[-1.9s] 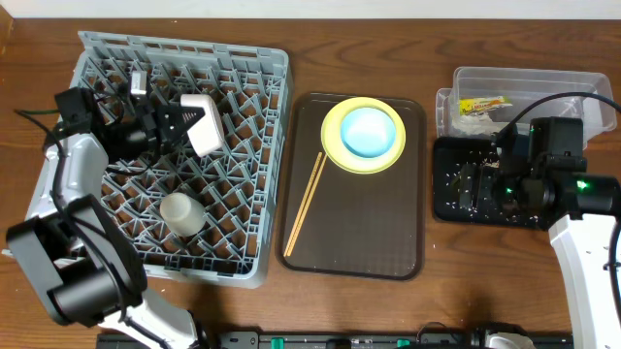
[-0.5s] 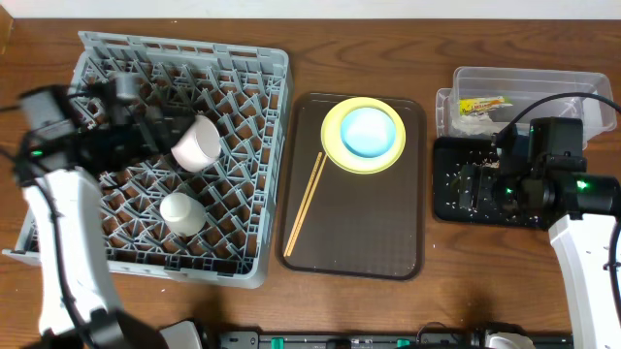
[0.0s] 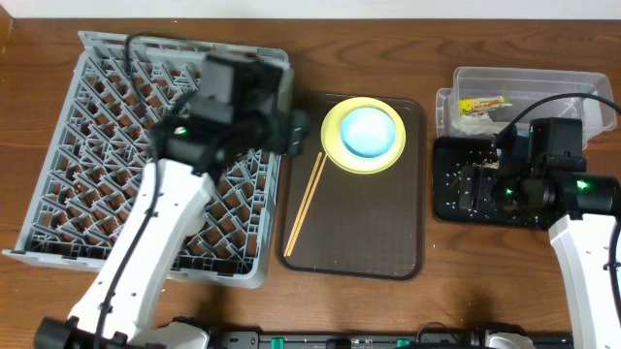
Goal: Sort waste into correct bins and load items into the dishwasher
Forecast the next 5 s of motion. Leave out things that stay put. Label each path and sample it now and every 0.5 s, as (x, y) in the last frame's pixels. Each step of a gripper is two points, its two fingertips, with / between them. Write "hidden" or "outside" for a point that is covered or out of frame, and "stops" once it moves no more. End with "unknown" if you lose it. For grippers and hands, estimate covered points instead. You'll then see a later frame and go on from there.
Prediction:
light blue bowl: (368, 132) (368, 132) (365, 132) (351, 133) (336, 128) (298, 106) (260, 84) (247, 90) (231, 97) (225, 103) (221, 107)
yellow plate: (363, 135) (363, 135) (363, 135) (362, 135) (357, 136) (354, 136) stops
left gripper: (299, 114)/(295, 147) (361, 124)/(380, 142) (356, 138)/(376, 152) (353, 146)/(360, 151) (344, 141)/(349, 146) (310, 112)/(310, 118) (276, 82)/(272, 89) (251, 85)/(248, 92) (220, 87)/(217, 96) (205, 84)/(201, 97) (216, 93)/(208, 108)

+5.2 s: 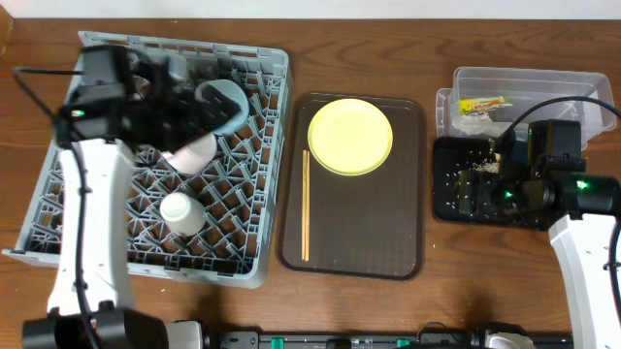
yellow plate: (350, 137) (350, 137) (350, 137) (350, 137) (354, 136) (362, 136) (371, 135) stops
wooden chopstick: (308, 206) (308, 206) (309, 206) (310, 206) (313, 205) (320, 205) (327, 205) (315, 189) (278, 167) (262, 165) (267, 174)
left gripper: (237, 105)/(225, 118) (290, 167)/(312, 174) (305, 186)/(330, 191) (310, 198)/(337, 202) (314, 205)/(340, 208) (319, 205)/(336, 207) (324, 205)/(333, 206) (312, 189)/(318, 190) (275, 168)/(281, 169) (259, 164)/(265, 165) (263, 169)/(270, 170)

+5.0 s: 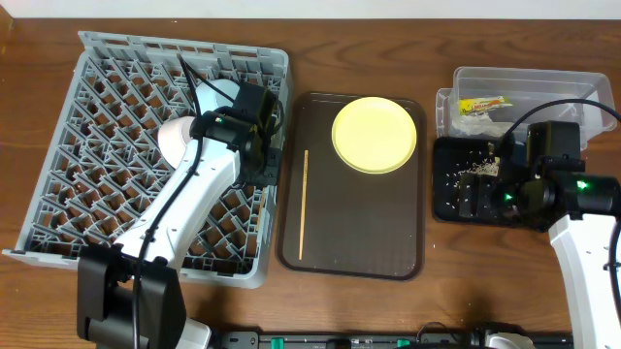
wooden chopstick: (304, 205) (304, 205) (305, 205) (310, 205) (311, 202) (296, 186) (260, 169) (253, 166) (264, 180) stops
left gripper: (263, 169)/(270, 170) (280, 175)/(294, 178) (303, 183)/(318, 187) (308, 188)/(319, 190) (309, 189)/(316, 190) (294, 174)/(300, 174) (258, 158)/(264, 159) (249, 154)/(257, 155) (259, 161)/(277, 164) (300, 154)/(321, 163) (337, 152)/(360, 167)

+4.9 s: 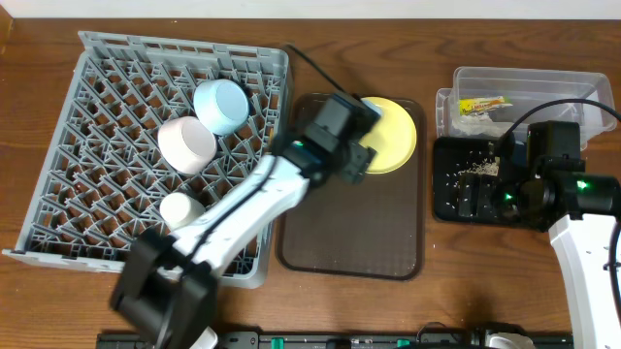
yellow plate: (375, 135) (375, 135) (349, 161) (331, 181) (328, 188) (314, 171) (294, 140) (271, 110) (277, 116) (274, 124) (268, 133)
left gripper: (333, 148)/(357, 163) (353, 165)/(374, 181) (343, 184)/(357, 197) (350, 199)/(357, 208) (351, 202)/(356, 208) (337, 183)/(339, 189) (317, 148)/(314, 153) (294, 111)/(288, 117) (291, 108)/(287, 114) (292, 109)/(288, 116) (272, 100)/(268, 112)

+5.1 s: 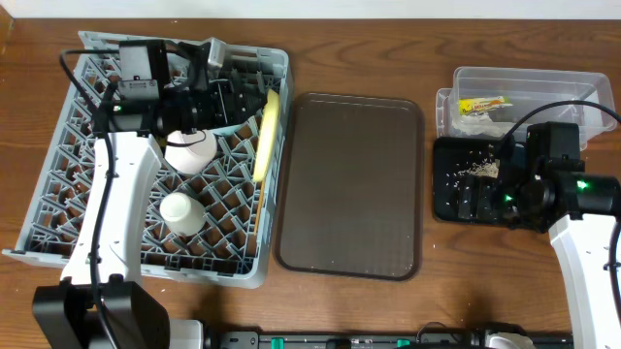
yellow plate: (266, 136) (263, 153) stops
left gripper: (267, 97)/(263, 111) (236, 111)/(230, 130) (216, 140)/(216, 168) (193, 175)/(215, 195) (173, 199)/(215, 202) stops
right gripper: (465, 176)/(462, 216) (462, 146)/(458, 183) (465, 150)/(460, 188) (480, 184)/(497, 208) (492, 205)/(537, 211) (494, 206)/(540, 213) (487, 201)/(539, 212) (466, 197)/(522, 203) (454, 197)/(510, 196) stops

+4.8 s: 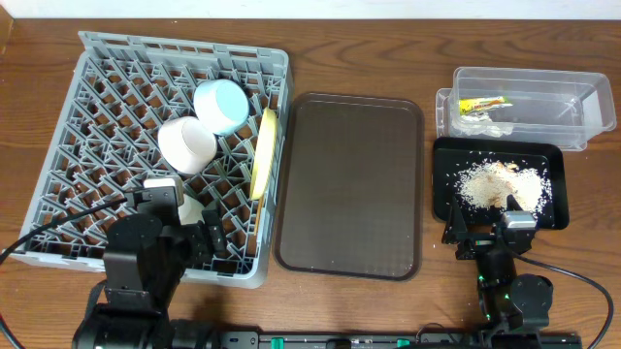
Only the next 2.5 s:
left gripper: (171, 199)/(214, 203) (176, 198)/(222, 200) (180, 197)/(230, 197) stops

